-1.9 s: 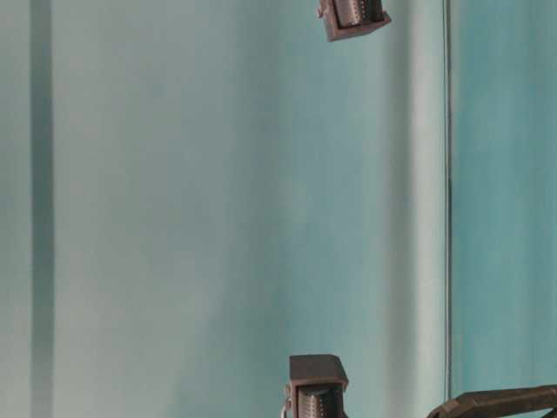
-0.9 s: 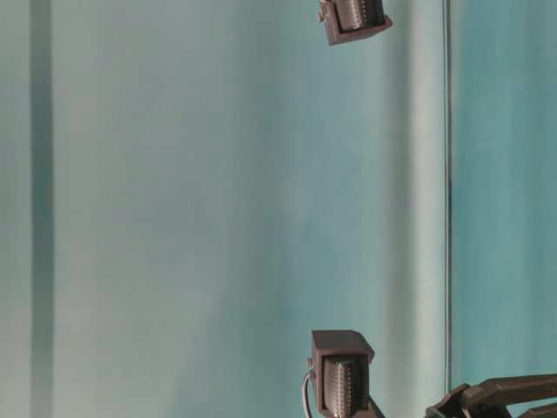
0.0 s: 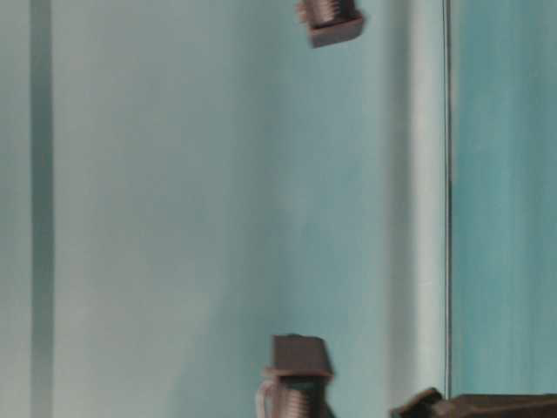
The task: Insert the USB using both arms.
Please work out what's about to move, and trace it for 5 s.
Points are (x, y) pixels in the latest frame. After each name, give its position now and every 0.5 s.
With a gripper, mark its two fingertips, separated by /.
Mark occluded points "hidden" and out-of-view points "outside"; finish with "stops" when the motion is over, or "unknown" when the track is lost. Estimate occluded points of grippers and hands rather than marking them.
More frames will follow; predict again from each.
black USB socket with cable: hidden hidden (418, 357) (295, 381) (289, 330) (283, 279) (277, 228) (295, 201) (313, 174) (329, 152) (334, 146)
metal-tipped black USB plug: hidden hidden hidden hidden hidden hidden (280, 30) (287, 42) (293, 53) (302, 62) (314, 61)
left gripper: outside outside (423, 359)/(425, 352) (285, 393)/(313, 393) (272, 331)/(307, 333) (259, 269)/(300, 272) (246, 207)/(293, 211) (265, 176)/(310, 180) (283, 145)/(327, 150) (299, 119)/(342, 124) (304, 112)/(347, 118)
right gripper: outside outside outside outside outside outside (269, 36)/(295, 24) (276, 48)/(302, 35) (282, 60)/(309, 47) (290, 70)/(318, 57) (302, 71)/(330, 58)

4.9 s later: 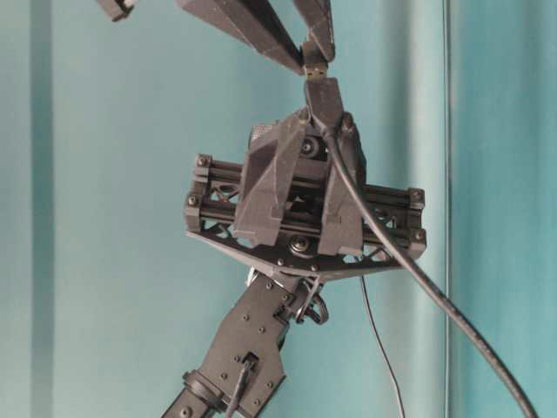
black USB socket with cable: (334, 146) (332, 144) (330, 141) (329, 138) (333, 133) (350, 131) (419, 141) (488, 151) hidden hidden hidden
metal-tipped black USB plug: (314, 61) (312, 59) (310, 57) (309, 55) (312, 51) (329, 50) (401, 63) (472, 75) hidden hidden hidden
left gripper: (305, 113)/(347, 119) (302, 109)/(344, 115) (300, 104)/(341, 110) (299, 99)/(339, 105) (303, 91)/(343, 97) (322, 89)/(359, 94) (401, 112)/(425, 109) (480, 135)/(490, 124) (548, 126)/(549, 119) outside (531, 119)/(527, 113)

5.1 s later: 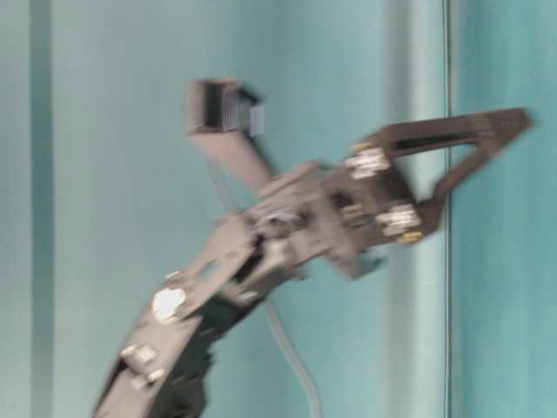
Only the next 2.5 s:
left gripper: (531, 119)/(527, 113) (311, 184)/(321, 186) (165, 325)/(177, 328) outside outside outside

